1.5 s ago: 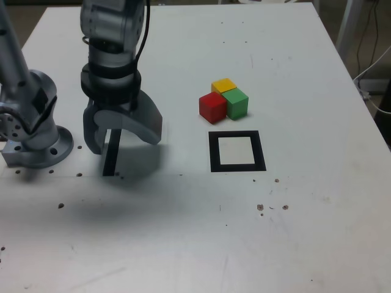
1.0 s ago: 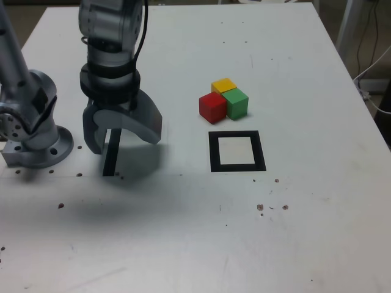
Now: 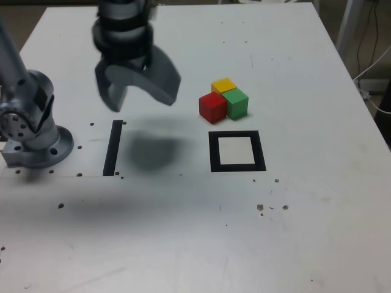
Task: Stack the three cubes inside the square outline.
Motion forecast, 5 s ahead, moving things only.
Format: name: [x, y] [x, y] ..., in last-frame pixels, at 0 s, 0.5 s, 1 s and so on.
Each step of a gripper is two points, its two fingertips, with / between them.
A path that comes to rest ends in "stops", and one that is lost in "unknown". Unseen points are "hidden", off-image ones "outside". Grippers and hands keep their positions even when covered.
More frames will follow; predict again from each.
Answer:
red cube: [213, 107] [213, 107] [213, 107] [213, 107] [213, 107] [212, 107] [211, 107] [205, 107] [200, 99] [202, 99] [210, 110]
gripper: [175, 113]/[123, 102] [196, 96]/[149, 76] [197, 105]/[155, 78] [200, 119]/[171, 84] [216, 127]/[185, 94] [223, 131]/[193, 100] [212, 128]/[193, 110] [205, 121]/[194, 111] [202, 117]/[190, 107] [211, 118]/[195, 111] [221, 126]/[203, 123]

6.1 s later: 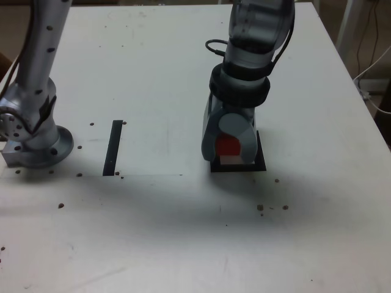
red cube: [228, 140] [232, 141] [236, 142] stops
gripper: [235, 158]/[217, 155] [240, 159]/[222, 155] [269, 164]/[221, 154] [266, 154]/[215, 144] [254, 100]/[202, 98] [224, 63]/[179, 66] [232, 80]/[192, 80] [235, 95]/[204, 93] [218, 99]/[206, 98] [217, 99]/[206, 98] [218, 83]/[206, 83]

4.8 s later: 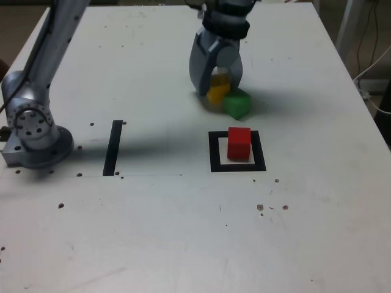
yellow cube: [218, 89] [222, 95] [226, 102] [231, 108] [236, 117] [239, 122] [239, 125] stops
gripper: [216, 92]/[205, 92] [224, 79]/[212, 78] [229, 99]/[215, 97] [233, 114]/[218, 111] [239, 123]/[225, 119] [240, 127]/[226, 124] [273, 136]/[223, 123] [271, 125]/[221, 113] [257, 87]/[209, 83] [249, 93]/[208, 91] [253, 103]/[217, 100]

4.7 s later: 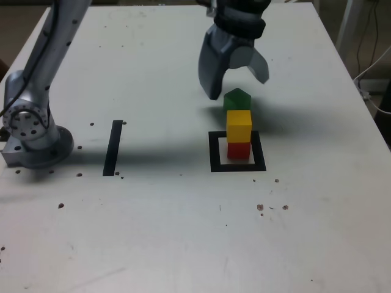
green cube: [237, 104] [237, 104] [237, 104] [234, 102] [232, 93] [232, 73] [241, 88] [235, 100] [238, 104] [240, 106] [240, 106]
gripper: [252, 95]/[212, 93] [252, 106]/[219, 103] [237, 111]/[221, 110] [234, 110]/[221, 109] [231, 94]/[217, 92] [236, 81]/[220, 79] [248, 97]/[230, 93] [241, 109]/[223, 105] [252, 116]/[225, 109] [277, 121]/[222, 106] [261, 102]/[207, 89]

